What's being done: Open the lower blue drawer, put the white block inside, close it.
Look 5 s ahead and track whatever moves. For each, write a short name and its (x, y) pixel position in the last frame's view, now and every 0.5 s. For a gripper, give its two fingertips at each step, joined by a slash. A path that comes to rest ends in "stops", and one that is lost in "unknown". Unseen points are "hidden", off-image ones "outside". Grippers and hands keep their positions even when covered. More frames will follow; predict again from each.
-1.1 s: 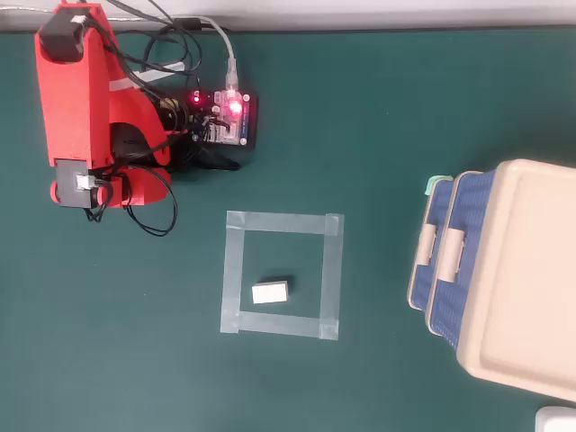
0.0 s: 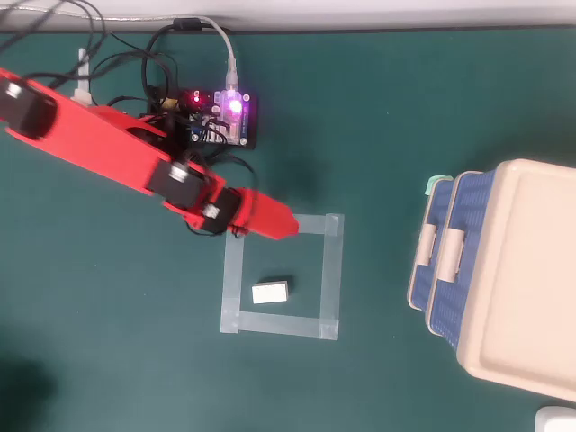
white block: (270, 293) (270, 293) (270, 293) (270, 293) (270, 293) (270, 293) (270, 293) (270, 293) (270, 293) (281, 276) (298, 248)
blue drawer with beige handle: (478, 255) (478, 255) (478, 255) (478, 255) (456, 251) (410, 243) (398, 241) stops
gripper: (270, 230)/(291, 231) (358, 248)/(369, 243) (422, 234)/(432, 232) (433, 235)/(445, 234) (425, 252)/(428, 252) (328, 246)/(331, 248) (284, 254)/(296, 267) (273, 282)/(280, 309) (267, 282)/(271, 307) (271, 295)/(272, 302) (256, 270)/(260, 278)

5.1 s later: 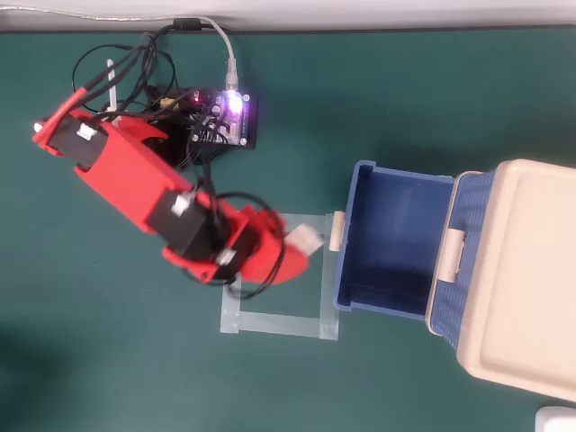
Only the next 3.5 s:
white block: (301, 242) (382, 248) (383, 255) hidden hidden hidden hidden hidden
blue drawer with beige handle: (398, 241) (398, 241) (398, 241) (448, 250) (478, 255) stops
gripper: (282, 253)/(288, 261) (374, 250)/(382, 257) (290, 215)/(317, 231) (351, 260)/(379, 263) (376, 259)/(406, 259) (149, 283)/(180, 287) (142, 187)/(168, 183) (143, 186)/(168, 183)

